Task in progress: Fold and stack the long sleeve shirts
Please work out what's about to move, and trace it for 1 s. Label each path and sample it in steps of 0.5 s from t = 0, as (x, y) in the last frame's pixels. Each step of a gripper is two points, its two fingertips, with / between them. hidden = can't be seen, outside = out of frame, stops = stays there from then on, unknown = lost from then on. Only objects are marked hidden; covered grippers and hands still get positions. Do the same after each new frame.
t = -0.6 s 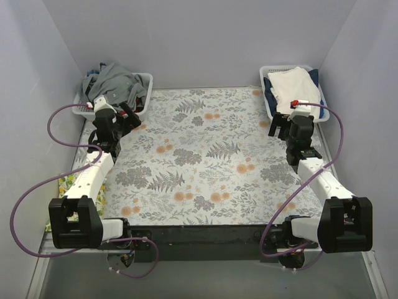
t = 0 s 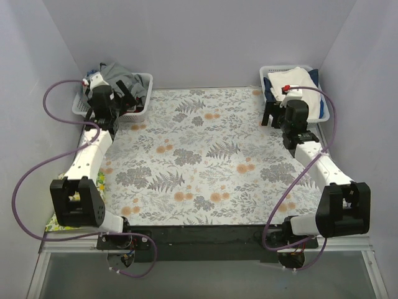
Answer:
robot's right gripper: (265, 114)/(285, 114) (243, 119)/(262, 116) (233, 127)/(250, 123)

